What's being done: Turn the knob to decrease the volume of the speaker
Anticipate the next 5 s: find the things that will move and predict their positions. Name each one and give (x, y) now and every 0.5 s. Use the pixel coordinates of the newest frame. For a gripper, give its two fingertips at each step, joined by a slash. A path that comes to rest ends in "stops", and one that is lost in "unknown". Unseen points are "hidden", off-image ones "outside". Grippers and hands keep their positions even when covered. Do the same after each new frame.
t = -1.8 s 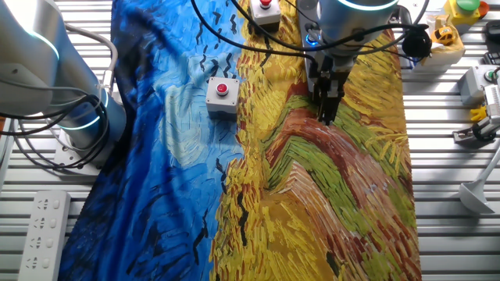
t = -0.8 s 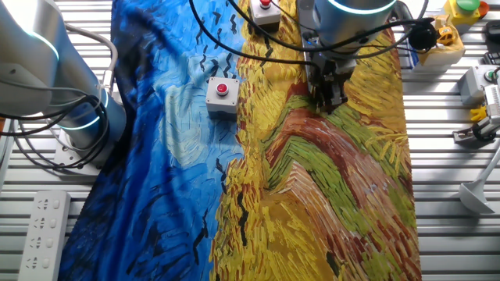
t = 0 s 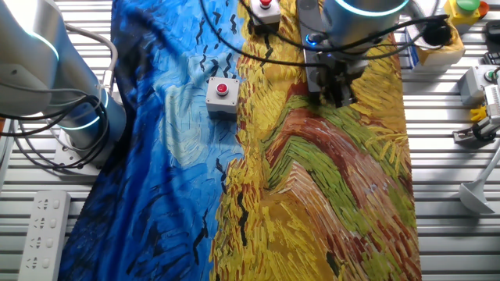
gripper: (326, 100)/(326, 100) (328, 92)/(328, 92) (328, 92)/(328, 92) (328, 92)/(328, 92) (328, 86)/(328, 86) (325, 67)/(325, 67) (321, 60)/(321, 60) (321, 60)/(321, 60) (320, 52)/(320, 52) (317, 39)/(317, 39) (316, 36)/(316, 36)

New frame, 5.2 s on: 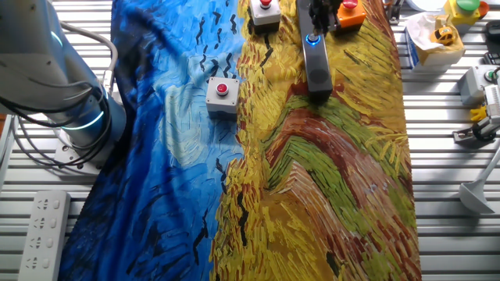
gripper: (316, 36)/(316, 36) (316, 32)/(317, 35) (314, 23)/(319, 39) (313, 24)/(317, 42) (310, 28)/(314, 46) (309, 33)/(312, 45) (308, 34)/(311, 46) stops

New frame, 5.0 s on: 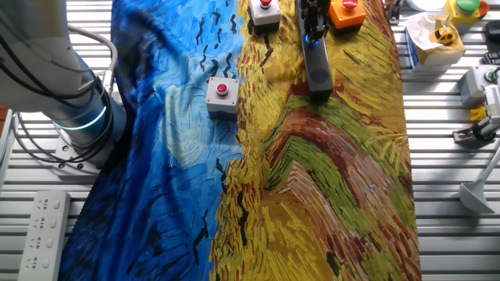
gripper: (308, 38)/(310, 44) (307, 38)/(310, 44) (305, 38)/(310, 44) (305, 38)/(310, 44) (304, 39)/(311, 43) (304, 40)/(312, 43) (303, 40)/(312, 42) (303, 41)/(312, 42) (302, 41)/(313, 42) (297, 37)/(318, 43) (300, 34)/(317, 46)

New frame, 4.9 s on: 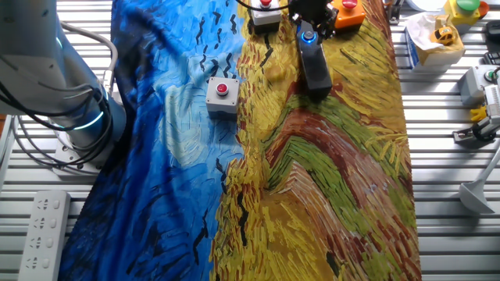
gripper: (299, 35)/(317, 45) (306, 32)/(318, 47) (310, 28)/(317, 45) (312, 27)/(316, 44) (309, 30)/(313, 43) (309, 32)/(312, 44) (308, 33)/(312, 44) (307, 34)/(311, 44) (308, 36)/(310, 43) stops

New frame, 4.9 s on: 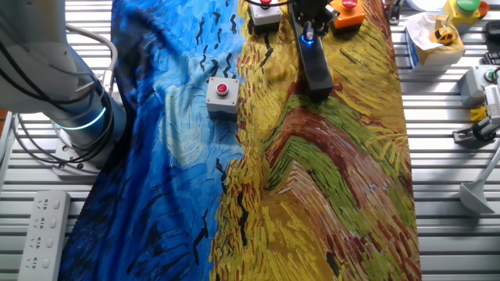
gripper: (305, 38)/(313, 42) (304, 39)/(313, 40) (304, 41)/(313, 39) (301, 42)/(315, 37) (294, 40)/(322, 35) (298, 37)/(319, 40) (300, 34)/(318, 44) (304, 32)/(316, 46) (306, 30)/(313, 47) (307, 34)/(311, 45) (308, 36)/(310, 44)

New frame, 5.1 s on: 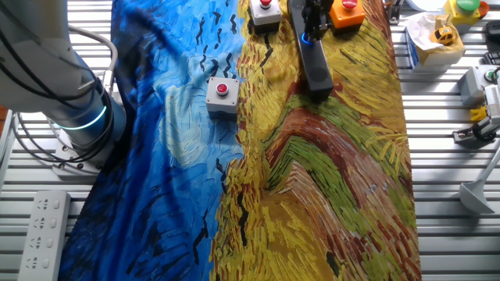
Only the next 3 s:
gripper: (308, 36)/(310, 43) (307, 37)/(311, 43) (305, 37)/(311, 42) (304, 38)/(312, 42) (300, 35)/(315, 43) (298, 30)/(319, 47) (308, 42)/(322, 55)

